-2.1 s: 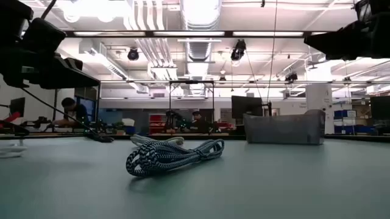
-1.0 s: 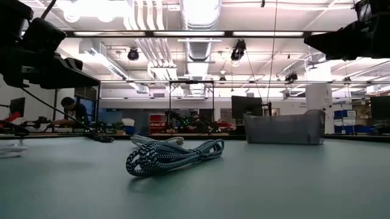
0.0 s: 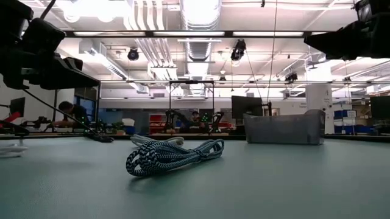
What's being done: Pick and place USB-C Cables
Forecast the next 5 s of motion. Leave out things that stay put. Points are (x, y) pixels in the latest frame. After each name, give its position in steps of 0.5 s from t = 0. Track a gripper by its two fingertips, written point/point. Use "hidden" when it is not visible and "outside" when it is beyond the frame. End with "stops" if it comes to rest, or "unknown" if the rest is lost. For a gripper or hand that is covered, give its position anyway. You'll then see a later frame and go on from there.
robot's left gripper: (95, 92)/(95, 92) (101, 75)/(101, 75) (105, 52)/(105, 52) (106, 43)/(106, 43) (119, 35)/(119, 35) (141, 47)/(141, 47) (161, 60)/(161, 60) (147, 97)/(147, 97) (146, 120)/(145, 120) (153, 122)/(150, 124) (152, 141)/(147, 146)
robot's right gripper: (308, 48)/(306, 48) (307, 41)/(306, 43) (307, 40)/(306, 41) (308, 27)/(307, 29) stops

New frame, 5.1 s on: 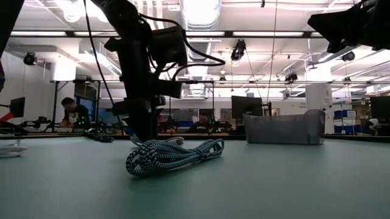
light grey coiled cable: (157, 142) (157, 142) (157, 140) (172, 125) (206, 87) (238, 52) (255, 45) (263, 57) (271, 69) (270, 62) (274, 68)
robot's left gripper: (152, 143)/(147, 148) (152, 142)/(148, 146) (150, 144)/(150, 144) (161, 130)/(161, 130) (209, 85)/(209, 85) (244, 48)/(245, 48) (250, 27)/(251, 27) (267, 42)/(267, 42) (271, 68)/(271, 68) (265, 67)/(265, 67) (270, 59)/(270, 59)
robot's right gripper: (308, 27)/(307, 29) (308, 27)/(307, 29) (308, 28)/(307, 29) (308, 27)/(307, 29) (309, 23)/(307, 25) (316, 4)/(314, 6) outside/(317, 2) outside outside stops

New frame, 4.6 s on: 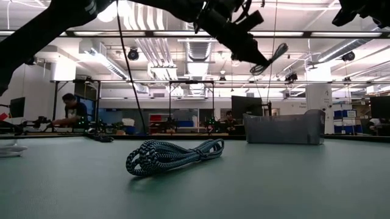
light grey coiled cable: (269, 60) (275, 70) (278, 81) (274, 95) (270, 107) (272, 97) (270, 49) (256, 14) (256, 15) (256, 15) (256, 20)
robot's left gripper: (265, 61)/(265, 62) (274, 66)/(274, 66) (276, 86)/(277, 85) (269, 96)/(271, 95) (265, 109)/(266, 108) (268, 102)/(269, 102) (272, 40)/(273, 39) (255, 19)/(255, 18) stops
robot's right gripper: outside outside outside outside outside (305, 32)/(306, 33) (306, 20)/(305, 22) (293, 12)/(292, 18) (262, 1)/(263, 9) (254, 3)/(256, 8) (255, 4)/(255, 4)

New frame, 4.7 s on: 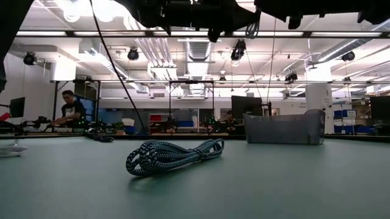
light grey coiled cable: (256, 15) (255, 24) (255, 32) (254, 40) (267, 74) (277, 96) (281, 116) (281, 127) (281, 134) stops
robot's left gripper: (256, 19)/(256, 18) (254, 24)/(257, 21) (233, 24)/(236, 19) (192, 4)/outside (175, 4)/outside (174, 9)/(174, 3) (171, 5)/outside (171, 5)/outside (171, 4)/outside (171, 4)/outside (171, 16)/(170, 7)
robot's right gripper: (255, 4)/(256, 6) (255, 2)/(255, 2) (252, 9)/(252, 9) (249, 38)/(249, 38) (260, 76)/(260, 76) (269, 96)/(269, 96) (273, 116)/(273, 116) (275, 126)/(275, 126) (276, 134)/(276, 134) (271, 132)/(272, 131) (267, 117)/(269, 117)

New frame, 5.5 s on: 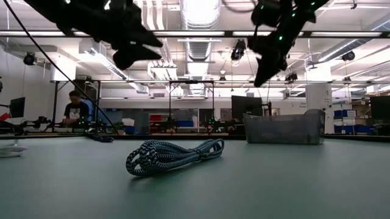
white coiled cable: (5, 151) (5, 151) (5, 151) (5, 151) (5, 151) (5, 151) (5, 151) (5, 151) (6, 149) (11, 141) (16, 133)
robot's left gripper: (160, 57)/(161, 47) (139, 77)/(141, 68) (120, 72)/(121, 62) (118, 90)/(120, 83) (39, 97)/(29, 93) outside outside outside outside outside outside
robot's right gripper: (256, 85)/(257, 85) (247, 57)/(247, 59) (245, 51)/(246, 53) (245, 51)/(245, 53) (245, 52)/(246, 53) stops

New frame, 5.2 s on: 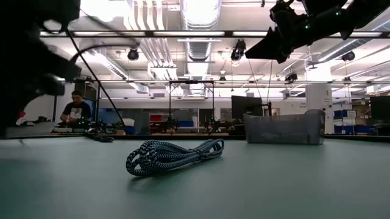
white coiled cable: (18, 130) (97, 53) (160, 6) (192, 9) (207, 18) (208, 20) (210, 22) (211, 23) (211, 23) (211, 24) (218, 29)
robot's left gripper: outside (112, 51)/(112, 51) outside (201, 4)/(201, 4) (215, 24)/(215, 24) (215, 26)/(216, 26) (214, 29)/(215, 29) (214, 29)/(215, 29) (214, 30)/(215, 29) (212, 31)/(217, 28) (200, 35)/(203, 31)
robot's right gripper: (246, 53)/(246, 54) (243, 36)/(243, 38) (246, 27)/(245, 29) (250, 20)/(250, 22) (255, 11)/(253, 15) (232, 11)/(230, 18) (217, 6)/(215, 13) (208, 10)/(208, 14) (208, 13)/(208, 13) (208, 14)/(208, 14) (212, 23)/(212, 23)

